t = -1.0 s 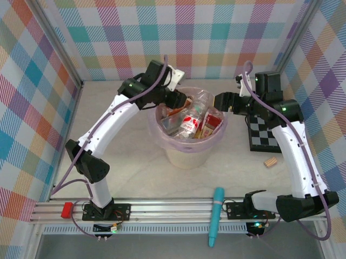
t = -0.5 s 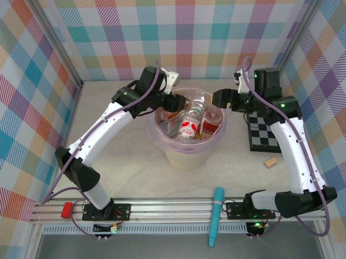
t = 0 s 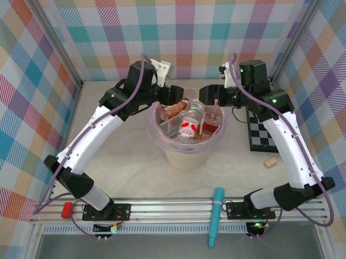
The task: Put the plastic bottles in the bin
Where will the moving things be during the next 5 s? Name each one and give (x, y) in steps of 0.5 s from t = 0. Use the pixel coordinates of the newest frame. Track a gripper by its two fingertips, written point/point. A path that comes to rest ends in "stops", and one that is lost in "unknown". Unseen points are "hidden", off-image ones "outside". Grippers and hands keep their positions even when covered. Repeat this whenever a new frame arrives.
white bin with purple liner: (187, 128) (187, 128) (187, 128) (187, 128) (187, 128) (187, 128) (186, 128) (178, 130) (176, 130) stops
clear bottle with red-white label: (191, 121) (193, 120) (193, 120) (192, 118) (192, 117) (192, 118) (189, 120) (167, 130) (164, 135) (168, 138) (169, 138)
bottle with red-gold label: (209, 125) (211, 125) (210, 125) (209, 125) (209, 124) (209, 125) (207, 126) (193, 128) (196, 129) (193, 128) (193, 127)
orange-label bottle: (174, 110) (175, 110) (175, 109) (174, 109) (174, 108) (174, 109) (173, 109) (172, 105) (173, 103) (175, 104) (172, 103)
clear square bottle with white cap: (176, 123) (177, 122) (177, 122) (176, 123) (176, 123) (176, 122) (174, 122) (173, 118) (173, 119) (170, 122) (167, 122)
robot's left gripper: (166, 88)/(180, 89) (163, 90)/(177, 91) (161, 92)/(176, 93) (161, 92)/(176, 93) (160, 92)/(175, 93) (180, 97)/(189, 98) (183, 95)/(195, 96) (164, 85)/(178, 86) (158, 98)/(170, 98) (163, 101)/(173, 100) (152, 82)/(169, 81)
robot's right gripper: (202, 92)/(214, 92) (206, 99)/(220, 100) (212, 93)/(226, 93) (206, 107)/(218, 106) (212, 98)/(226, 97) (226, 115)/(237, 117) (223, 116)/(231, 119) (207, 115)/(215, 117) (212, 107)/(223, 109) (212, 114)/(221, 116) (210, 113)/(214, 115)

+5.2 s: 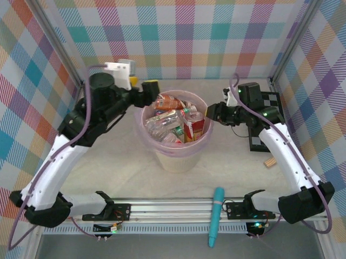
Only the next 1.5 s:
robot's left gripper: (135, 81)/(152, 79) (91, 115)/(110, 105) (93, 140)/(111, 130) (101, 138)/(118, 130)
robot's right gripper: (207, 112)/(211, 114) (216, 94)/(233, 99) (228, 125)/(247, 126) (229, 127)/(247, 127)

